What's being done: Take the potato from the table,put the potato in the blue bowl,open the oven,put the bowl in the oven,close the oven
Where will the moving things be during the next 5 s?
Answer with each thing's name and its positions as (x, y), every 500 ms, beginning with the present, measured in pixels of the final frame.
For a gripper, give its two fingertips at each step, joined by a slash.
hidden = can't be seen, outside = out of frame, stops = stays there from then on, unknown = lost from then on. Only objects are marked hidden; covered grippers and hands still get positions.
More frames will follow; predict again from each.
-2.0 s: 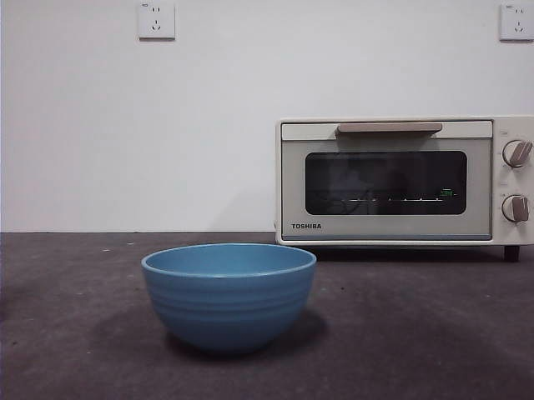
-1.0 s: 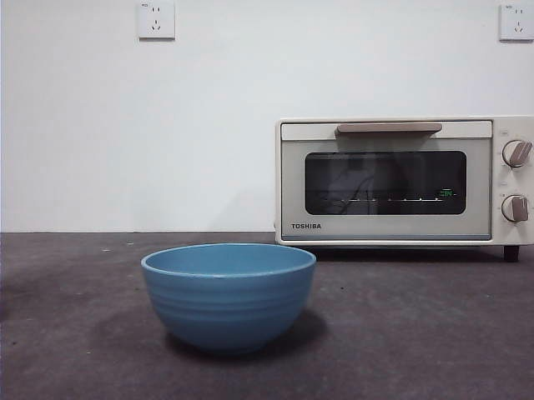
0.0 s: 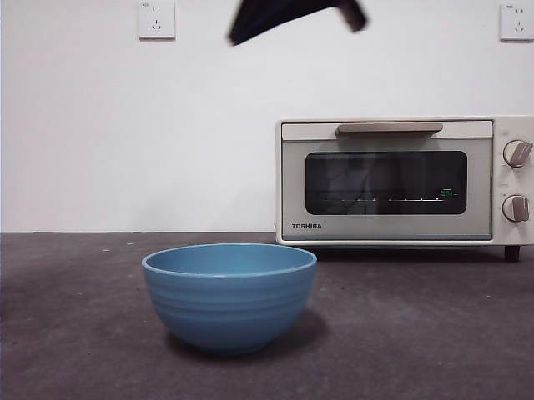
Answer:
brown potato: hidden hidden hidden hidden hidden hidden hidden (40, 73) (110, 21) (228, 10) (258, 147)
right gripper: (229, 39)/(234, 45) (37, 60)/(44, 68) outside outside outside outside outside (11, 80)/(87, 94) (84, 16)/(160, 40) (206, 5)/(283, 26) (232, 160)/(311, 178)

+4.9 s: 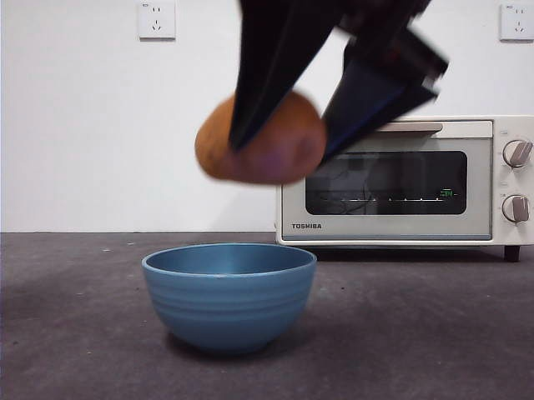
brown potato: (260, 138) (244, 213) (236, 280) stops
oven door with glass window: (386, 180) (386, 180) (386, 180) (386, 180) (386, 180) (386, 180) (386, 180) (386, 180) (388, 180) (394, 184) (402, 204)
left gripper: outside outside outside (36, 9)/(42, 6) (215, 18)/(220, 14) (350, 29)/(354, 25) (371, 83)/(375, 79) (361, 123)/(365, 121) (373, 126)/(378, 123) (394, 142)/(399, 138) (423, 191)/(430, 186)
right gripper: (234, 151)/(314, 169) (217, 225)/(292, 238) (198, 212)/(312, 236) (298, 61)/(395, 82) outside outside outside outside outside outside outside

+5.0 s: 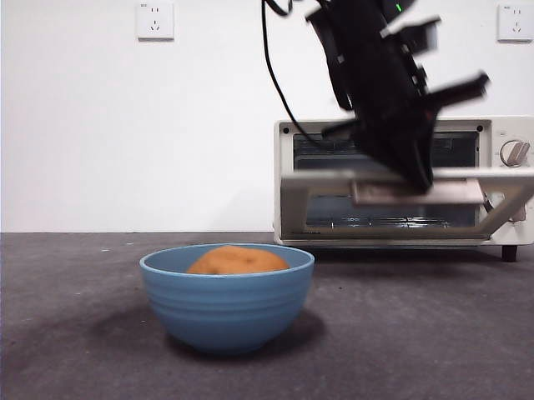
brown potato: (239, 280) (239, 280) (239, 280) (239, 280) (239, 280) (239, 280) (239, 280) (237, 277) (272, 190) (351, 162) (401, 160)
blue bowl: (229, 298) (229, 298) (229, 298) (229, 298) (229, 298) (229, 298) (229, 297) (230, 295) (269, 202) (348, 171) (398, 167)
oven door with glass window: (402, 205) (412, 247) stops
left gripper: (424, 193)/(431, 188) (441, 230)/(447, 229) (463, 126)/(471, 123) outside outside outside outside outside outside outside outside
right gripper: outside outside outside outside outside (260, 153)/(312, 176) (272, 234)/(326, 243) (296, 263)/(313, 265) (327, 182)/(335, 185) (398, 157)/(403, 160) (442, 159)/(447, 162)

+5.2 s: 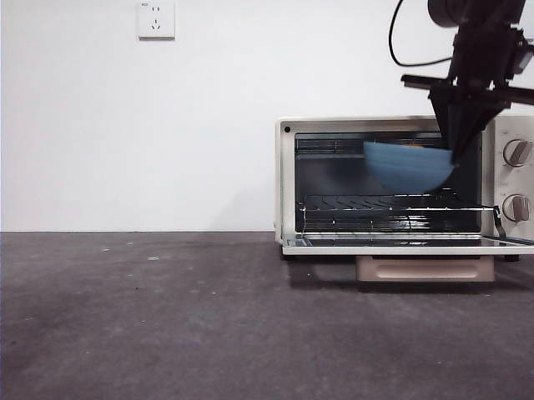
brown potato: (411, 162) (406, 174) hidden hidden hidden hidden hidden hidden hidden hidden hidden
blue bowl: (408, 168) (404, 181) (399, 182) (399, 182) (399, 182) (399, 182) (399, 182) (399, 182) (399, 182) (399, 181) (396, 178)
oven door with glass window: (412, 247) (412, 247) (412, 247) (412, 247) (412, 247) (412, 247) (412, 247) (412, 247) (412, 246) (413, 242) (407, 221)
left gripper: outside outside outside outside outside outside (264, 149)/(270, 144) (261, 254)/(266, 250) (283, 268)/(287, 263) (289, 268)/(293, 263) (300, 230)/(303, 226)
right gripper: (450, 162)/(455, 165) (443, 175)/(449, 178) (427, 166)/(466, 179) (428, 87)/(470, 103) (447, 14)/(492, 29) outside outside outside outside outside outside

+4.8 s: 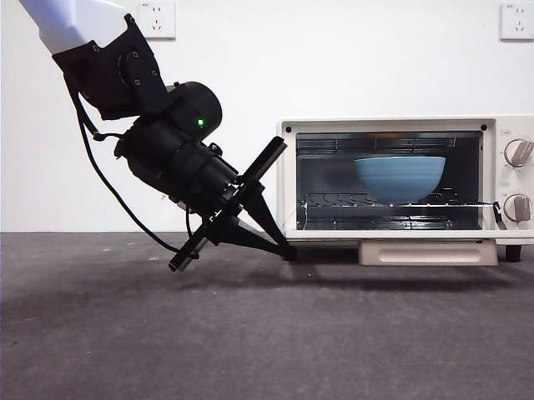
blue bowl: (400, 179) (390, 176) (382, 175) (378, 177) stops
oven door with glass window: (414, 237) (400, 201) (389, 179) stops
left gripper: (291, 258)/(295, 252) (311, 197)/(313, 193) (320, 147)/(323, 143) (320, 107)/(322, 104) (325, 79)/(328, 77) outside outside outside outside outside outside
right gripper: outside outside outside outside outside outside outside outside outside (528, 41)/(532, 42) (494, 57)/(498, 59)

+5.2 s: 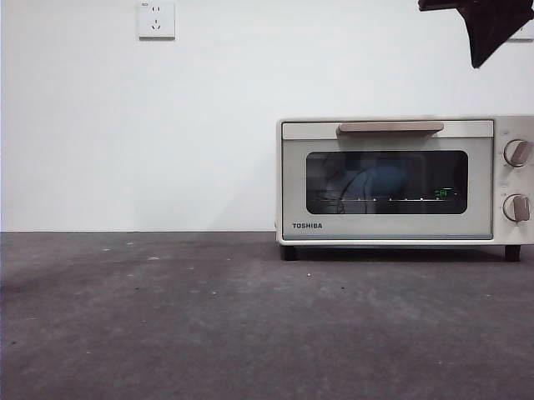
right gripper: (474, 68)/(478, 68) (466, 57)/(471, 58) (466, 57)/(471, 58) (466, 57)/(471, 58) (466, 57)/(471, 58) (470, 46)/(474, 47) (479, 17)/(483, 17) outside outside outside outside

